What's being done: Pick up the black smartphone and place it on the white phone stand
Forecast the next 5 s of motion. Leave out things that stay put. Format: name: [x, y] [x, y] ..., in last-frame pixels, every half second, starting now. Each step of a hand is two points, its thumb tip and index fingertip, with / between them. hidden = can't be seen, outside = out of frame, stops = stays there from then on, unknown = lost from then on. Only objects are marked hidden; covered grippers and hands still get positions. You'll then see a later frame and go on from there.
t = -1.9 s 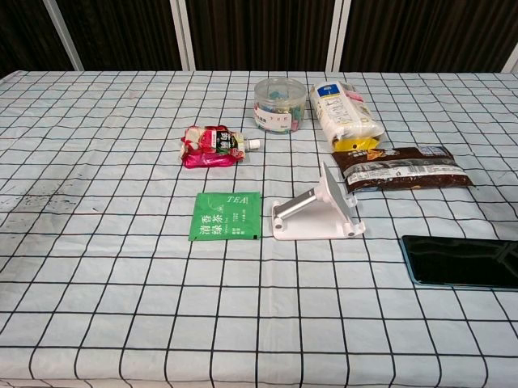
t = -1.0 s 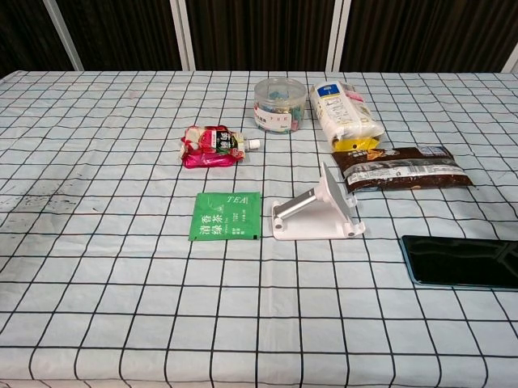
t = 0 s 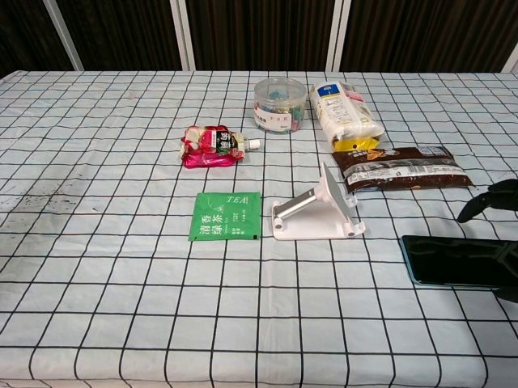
black smartphone: [468, 262] [468, 262] [468, 262] [468, 262] [468, 262] [468, 262] [468, 262] [469, 263] [472, 264] [476, 266] [473, 239]
black five-fingered robot hand: [495, 293]/[461, 220] [498, 292]/[470, 226] [486, 293]/[461, 230] [469, 292]/[449, 234] [464, 289]/[446, 232] [463, 289]/[445, 233] [463, 289]/[446, 236] [464, 289]/[447, 237] [466, 291]/[450, 239] [471, 293]/[453, 241] [465, 264]/[453, 215]

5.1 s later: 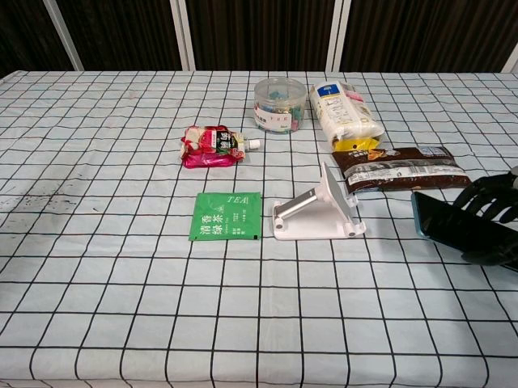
black smartphone: [472, 232] [462, 170] [421, 129] [397, 128] [363, 123] [359, 129] [353, 135] [358, 145] [356, 152] [355, 158] [355, 153]
black five-fingered robot hand: [464, 257]/[453, 209] [454, 187]/[453, 145] [417, 138]/[417, 107] [394, 141]/[393, 106] [361, 137]/[359, 101] [355, 141]/[354, 107] [350, 145]/[349, 113] [354, 156]/[354, 124] [354, 162]/[353, 130] [352, 168]/[352, 137] [351, 163]/[352, 132]

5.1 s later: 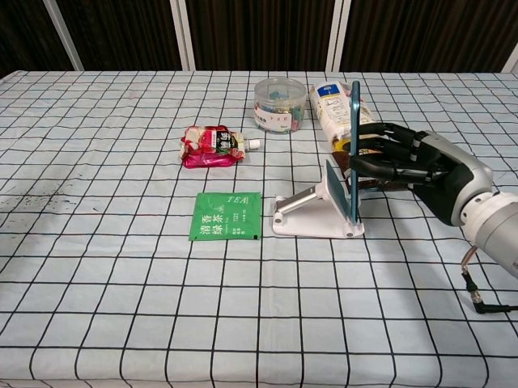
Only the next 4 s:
black smartphone: [355, 152] [354, 156] [351, 163] [349, 167] [341, 171] [325, 171] stops
black five-fingered robot hand: [351, 162]/[352, 131] [350, 166]/[351, 135] [347, 174]/[348, 141] [345, 180]/[345, 144] [342, 188]/[344, 143] [342, 190]/[360, 130] [371, 178]/[396, 108] outside outside

